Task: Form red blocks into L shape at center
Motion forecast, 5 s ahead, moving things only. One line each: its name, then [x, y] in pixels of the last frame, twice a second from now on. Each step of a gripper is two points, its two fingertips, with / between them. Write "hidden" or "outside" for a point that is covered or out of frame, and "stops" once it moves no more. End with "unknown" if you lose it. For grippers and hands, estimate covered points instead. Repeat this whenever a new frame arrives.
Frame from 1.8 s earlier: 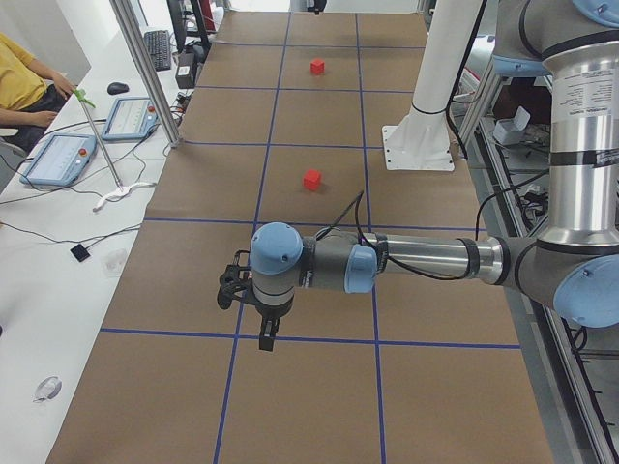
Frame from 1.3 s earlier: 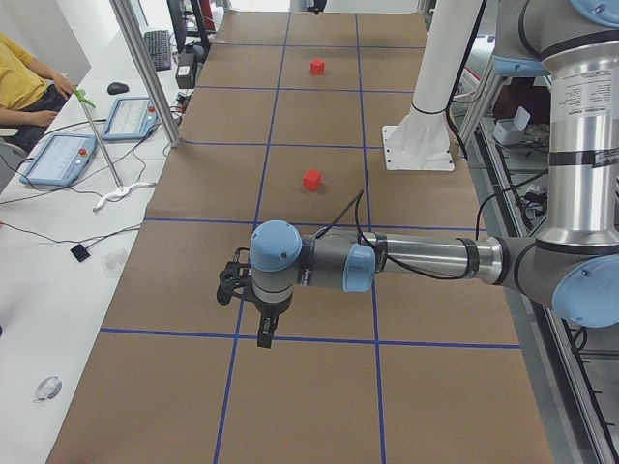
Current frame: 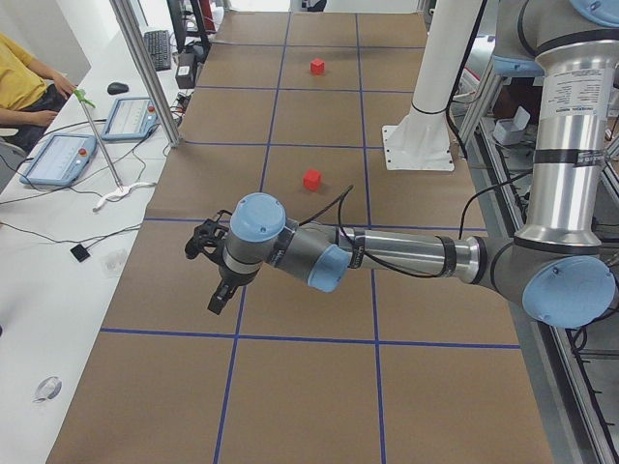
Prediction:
red cube: [317, 67] [317, 67] [317, 67] [317, 67] [317, 67] [317, 67] [317, 67] [317, 67] [315, 66] [313, 66] [307, 77]
robot's left gripper: [219, 307]/[240, 277] [214, 298]/[236, 270] stops
robot's right gripper: [303, 9]/[301, 1] [298, 11]/[299, 4] [298, 34]/[300, 28] [302, 55]/[307, 47] [308, 64]/[316, 56] [313, 65]/[321, 58] [313, 66]/[322, 59] [312, 70]/[321, 62] [313, 69]/[320, 63] [311, 66]/[316, 61] [306, 76]/[307, 70]

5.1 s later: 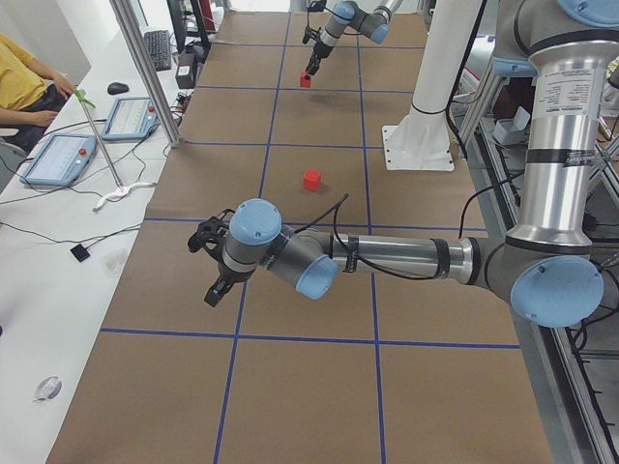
red cube: [306, 79] [306, 108] [310, 133] [313, 137] [317, 141] [318, 142] [318, 142] [318, 142] [318, 142] [318, 142] hidden
robot's left gripper: [215, 299]/[239, 272] [216, 301]/[239, 274] [216, 303]/[239, 275] [217, 304]/[239, 276] [217, 304]/[239, 277] [217, 305]/[239, 278] [217, 306]/[239, 278] [216, 303]/[238, 276] [223, 258]/[245, 236] [259, 206]/[276, 185] [282, 186]/[294, 167]
robot's right gripper: [306, 81]/[307, 74] [305, 109]/[305, 101] [310, 134]/[310, 125] [316, 141]/[317, 132] [318, 143]/[319, 134] [319, 143]/[319, 135] [319, 144]/[320, 132] [315, 135]/[316, 121] [288, 95]/[290, 83] [272, 51]/[271, 39] [278, 16]/[275, 6]

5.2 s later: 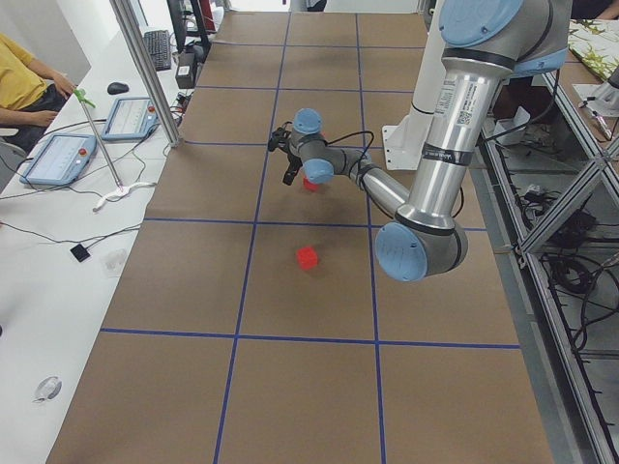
robot's left gripper: [288, 183]/[300, 165] [297, 181]/[307, 165] [302, 184]/[312, 168] [304, 186]/[313, 173] [311, 179]/[316, 171] [318, 168]/[320, 163] [314, 172]/[320, 157] [313, 178]/[320, 162] [311, 183]/[318, 167] [311, 185]/[317, 170] [308, 176]/[312, 167]

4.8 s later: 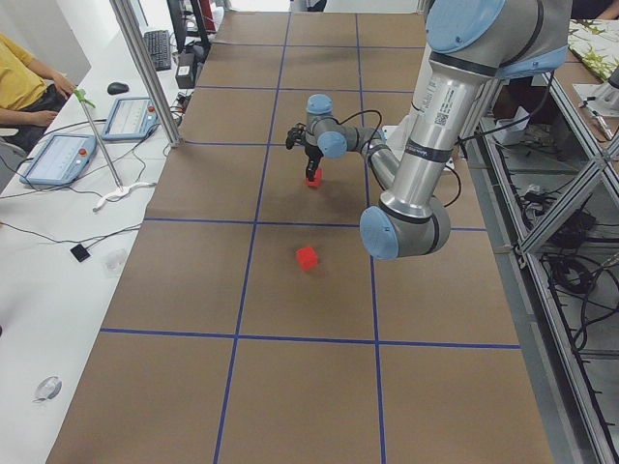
red cube: [313, 177] [304, 156] [298, 140] [300, 134] [301, 132] [304, 136] [306, 140] stops
robot's left gripper: [310, 181]/[314, 171] [302, 165]/[306, 156] [293, 139]/[295, 130] [293, 132]/[296, 124] [301, 135]/[302, 127] [302, 139]/[304, 131] [304, 143]/[305, 135] stops

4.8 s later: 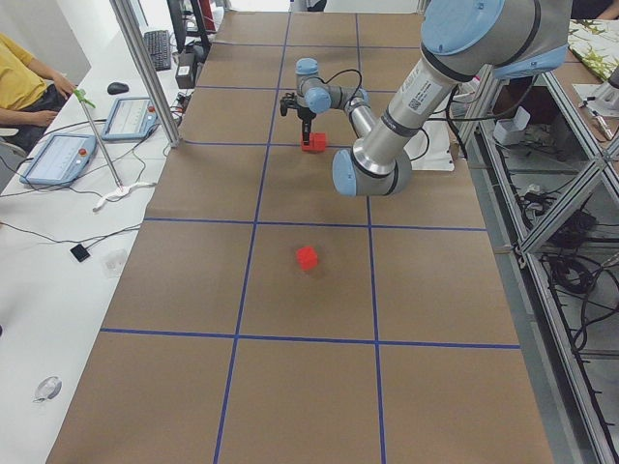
robot's left gripper: [306, 145]/[307, 137] [306, 145]/[307, 137] [306, 146]/[307, 137] [306, 146]/[307, 137] [306, 146]/[308, 135] [302, 141]/[305, 127] [288, 166]/[297, 151] [273, 217]/[290, 202] [278, 252]/[300, 238] [285, 262]/[308, 249] [287, 267]/[309, 253]

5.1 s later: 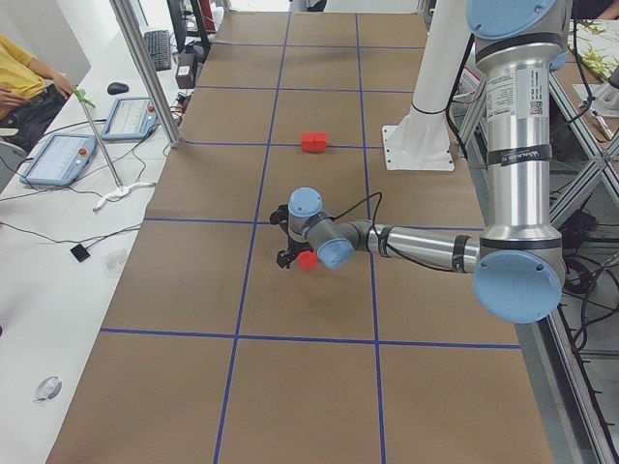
red cube: [307, 257] [307, 257] [307, 257] [308, 258] [309, 259] [305, 244] [296, 211] [285, 179] [266, 152] [271, 152] [277, 152]
robot's left gripper: [288, 266]/[310, 252] [293, 261]/[314, 247] [297, 262]/[318, 249] [301, 266]/[321, 254] [303, 269]/[320, 259] [304, 266]/[318, 257] [300, 229]/[312, 221] [276, 185]/[290, 179] [259, 160]/[272, 155] [258, 158]/[272, 154] [269, 158]/[284, 156]

